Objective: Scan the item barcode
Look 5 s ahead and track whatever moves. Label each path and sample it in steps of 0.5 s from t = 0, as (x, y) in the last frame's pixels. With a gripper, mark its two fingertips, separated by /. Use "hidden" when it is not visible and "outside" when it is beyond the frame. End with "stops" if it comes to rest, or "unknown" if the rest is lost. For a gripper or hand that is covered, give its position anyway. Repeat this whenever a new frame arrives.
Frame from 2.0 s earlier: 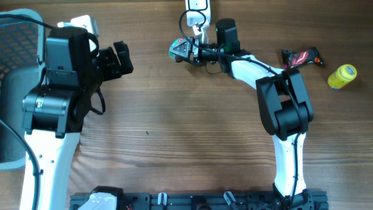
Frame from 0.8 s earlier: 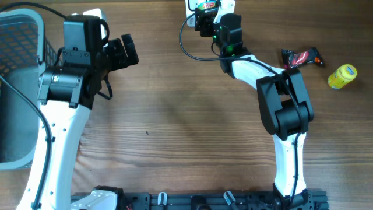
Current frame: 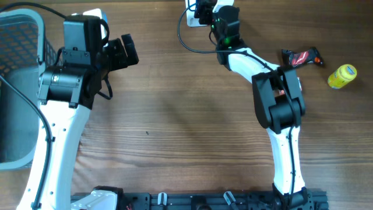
small round tin can: hidden hidden (198, 2) hidden hidden hidden (325, 65) (324, 64) (322, 60) stops
black and red snack packet: (302, 58) (302, 58) (302, 58) (302, 58) (302, 58) (302, 58) (296, 56) (289, 54) stops
robot's left gripper: (97, 52)/(131, 44) (97, 54)/(131, 46) (96, 53)/(130, 46) (95, 53)/(129, 46) (94, 53)/(128, 46) (97, 53)/(131, 46) (109, 54)/(142, 48) (97, 56)/(134, 52) (58, 84)/(107, 83) (50, 98)/(103, 97) (46, 99)/(101, 96)
robot's right gripper: outside outside (191, 0)/outside outside outside (285, 22)/(307, 25) (317, 56)/(338, 63) (313, 57)/(338, 68) (327, 23)/(355, 36) (365, 62)/outside (324, 161)/(368, 169)

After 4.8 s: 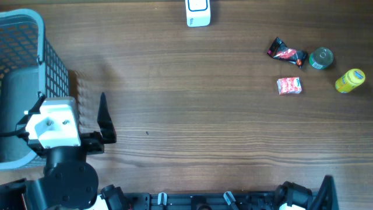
robot's left gripper: (47, 99)/(101, 96) (46, 99)/(100, 96) (46, 99)/(100, 96) (45, 99)/(100, 96) (45, 99)/(100, 96) (47, 99)/(101, 97) (92, 73)/(121, 59) (87, 108)/(112, 100) (97, 115)/(124, 108) (95, 108)/(123, 103) (97, 114)/(125, 109)
robot's right gripper: (334, 170)/outside (314, 154)/(341, 172) (309, 122)/(363, 112) (272, 104)/(307, 99) (261, 110)/(292, 104) stops

